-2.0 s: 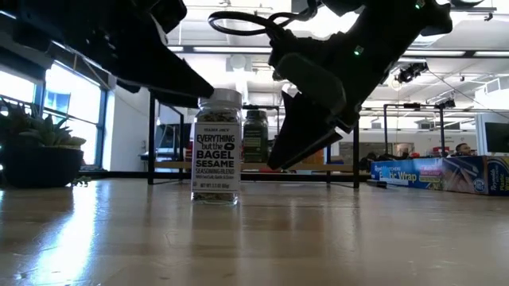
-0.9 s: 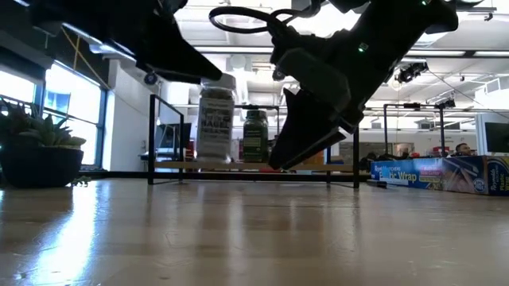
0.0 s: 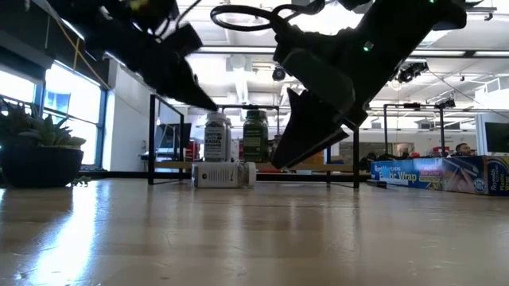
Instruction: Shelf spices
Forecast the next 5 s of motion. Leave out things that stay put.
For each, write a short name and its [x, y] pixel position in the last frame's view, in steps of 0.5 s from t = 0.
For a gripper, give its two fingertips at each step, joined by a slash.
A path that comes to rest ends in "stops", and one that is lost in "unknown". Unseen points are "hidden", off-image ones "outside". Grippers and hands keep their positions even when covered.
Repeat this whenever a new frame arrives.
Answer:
white-capped bagel seasoning jar: [224, 175] [223, 175] [220, 175] [220, 177] [227, 170] [247, 136] [255, 125] [253, 126] [209, 110] [160, 56] [134, 0]
robot's left gripper: [219, 109]/[218, 108] [221, 164]/[221, 165] [169, 181]/[169, 181] [181, 175]/[181, 175] [200, 181]/[200, 181] [198, 101]/[197, 101] [239, 112]/[230, 118] [250, 129]/[249, 137] [225, 148]/[216, 147] [149, 53]/[111, 22] outside
robot's right gripper: [277, 167]/[286, 166] [283, 164]/[293, 164] [289, 134]/[294, 137] [247, 181]/[265, 173] [217, 189]/[238, 189] [248, 121]/[268, 142] [254, 110]/[275, 134] [252, 108]/[272, 132] [264, 88]/[284, 125] [221, 12]/[220, 32] outside

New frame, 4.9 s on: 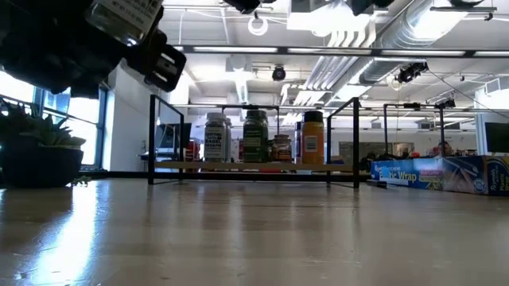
white-capped bagel seasoning jar: [134, 0] [133, 0] [133, 0] [161, 42] [182, 98] [180, 150] [199, 151] stops
robot's left gripper: [155, 6]/outside outside [159, 3]/outside [162, 87]/[130, 52] [166, 141]/[146, 112] [176, 117]/[168, 103] [163, 89]/[151, 74] [172, 102]/[165, 92] [182, 120]/[183, 115] [184, 126]/[185, 117] [217, 116]/[232, 111]
robot's right gripper: outside outside outside outside/[155, 23] [164, 43]/[171, 67] [164, 116]/[175, 129] [161, 109]/[177, 126] [229, 68]/[244, 76] [255, 68]/[271, 72] stops

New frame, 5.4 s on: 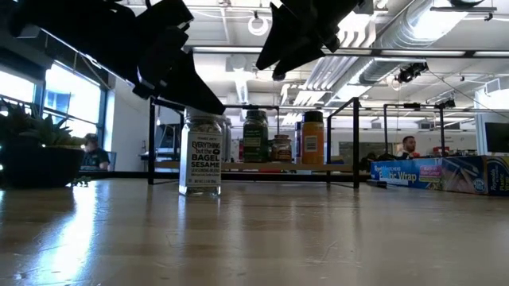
white-capped bagel seasoning jar: [201, 150] [201, 124] [212, 112] [210, 128] [209, 130] [211, 132] [213, 134] stops
robot's left gripper: [212, 113]/[224, 111] [214, 100]/[218, 100] [225, 83]/[222, 85] [223, 99]/[221, 101] [222, 101]/[219, 103] [227, 110]/[225, 113] [227, 110]/[225, 113] [227, 109]/[224, 116] [227, 102]/[224, 111] [206, 61]/[204, 58] [157, 52]/[153, 43]
robot's right gripper: [259, 69]/[275, 74] [260, 67]/[275, 72] [262, 59]/[278, 64] [262, 57]/[279, 63] [262, 56]/[278, 63] [261, 56]/[278, 63] [261, 56]/[279, 63] [261, 56]/[279, 63] [261, 56]/[279, 63] [290, 55]/[303, 59] [386, 59]/[378, 81]

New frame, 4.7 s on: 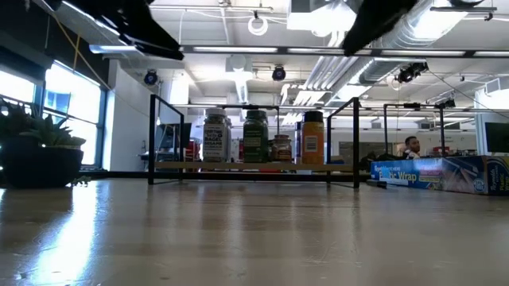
robot's left gripper: [187, 57]/[184, 49] [140, 50]/[136, 39] [115, 41]/[111, 25] [135, 54]/[132, 38] [140, 83]/[136, 71] [140, 88]/[135, 79] [137, 66]/[129, 54] [136, 70]/[128, 59] [136, 71]/[128, 59] [135, 73]/[125, 61] [118, 54]/[94, 41]
robot's right gripper: [336, 51]/[339, 55] [393, 44]/[380, 75] [425, 15]/[399, 52] [430, 17]/[402, 51] [421, 44]/[399, 75] [421, 49]/[399, 79] [421, 49]/[399, 79] [421, 50]/[399, 79] [422, 55]/[398, 75] stops

